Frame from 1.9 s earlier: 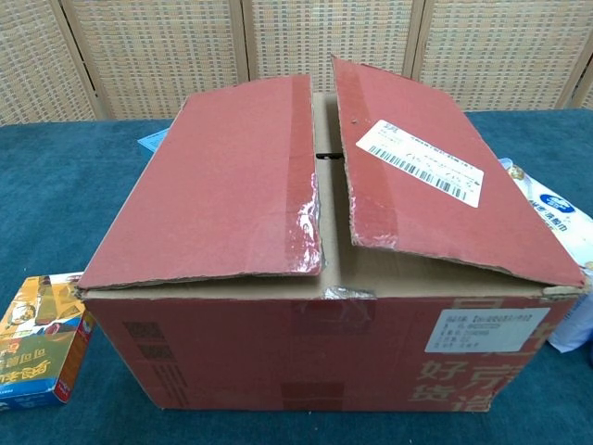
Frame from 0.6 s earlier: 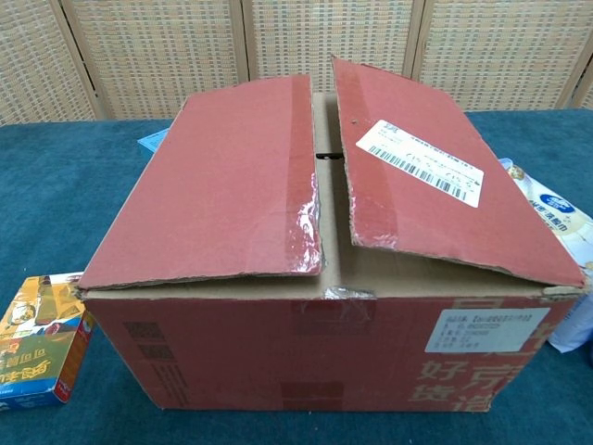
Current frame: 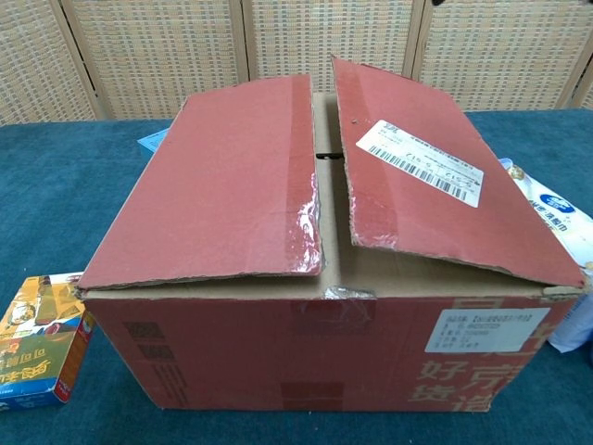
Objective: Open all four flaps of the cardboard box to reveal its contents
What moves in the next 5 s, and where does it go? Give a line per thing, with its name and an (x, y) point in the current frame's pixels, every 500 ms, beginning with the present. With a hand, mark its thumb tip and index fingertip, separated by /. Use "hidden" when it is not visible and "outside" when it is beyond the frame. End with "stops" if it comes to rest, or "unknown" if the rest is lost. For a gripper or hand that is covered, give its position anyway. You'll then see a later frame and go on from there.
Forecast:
right robot hand: outside (406, 0)/(322, 49) (359, 34)/(297, 101) (361, 58)/(306, 119) (367, 63)/(335, 132) (379, 48)/(353, 121) (429, 0)/(400, 68) (496, 0)/(454, 11) outside outside outside

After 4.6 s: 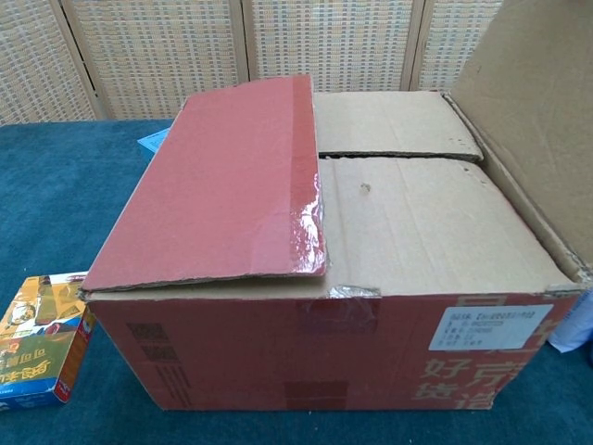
left robot hand: outside outside outside outside (148, 0)/(217, 16) (305, 13)/(356, 93) (330, 75)/(353, 147) (314, 92)/(324, 160) (293, 75)/(304, 137) (224, 0)/(241, 55) outside

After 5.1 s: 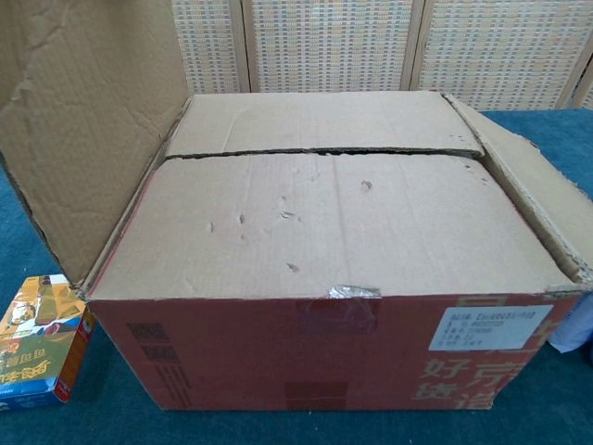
left robot hand: outside (0, 0)/(5, 7) outside outside (154, 101)/(202, 15) (195, 149)/(252, 46) (214, 163)/(263, 61) (215, 164)/(264, 65) (219, 162)/(268, 68) (222, 160)/(268, 62) (202, 75)/(245, 10)

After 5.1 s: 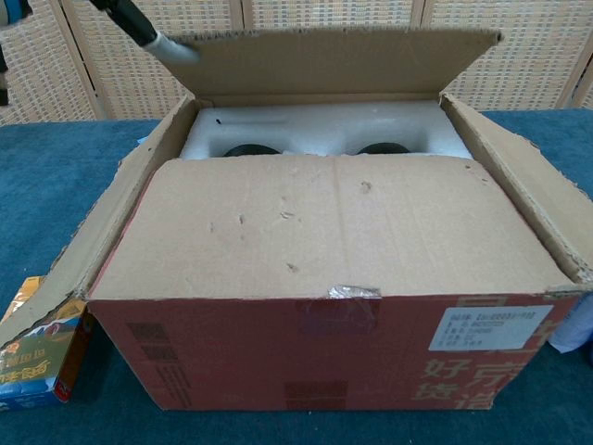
left robot hand: (197, 57)/(241, 0) outside outside outside (180, 31)/(213, 0) (196, 70)/(208, 64) (208, 138)/(215, 129) (219, 163)/(226, 153) (223, 183)/(230, 170) (226, 135)/(234, 133) (202, 76)/(232, 88)

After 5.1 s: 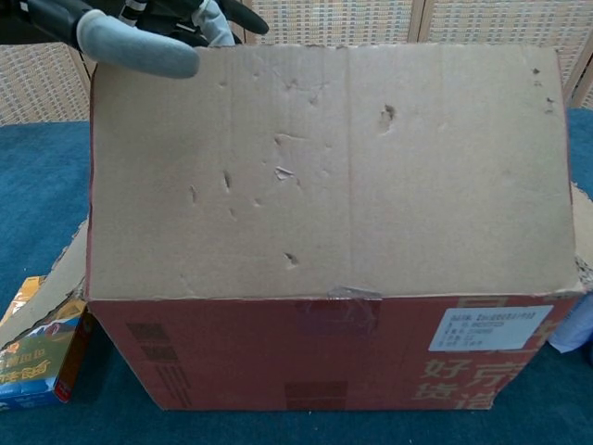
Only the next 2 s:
left robot hand: (196, 64)/(232, 79) (138, 10)/(220, 62) (19, 56)/(181, 83) (0, 145)/(137, 179) (11, 168)/(155, 132)

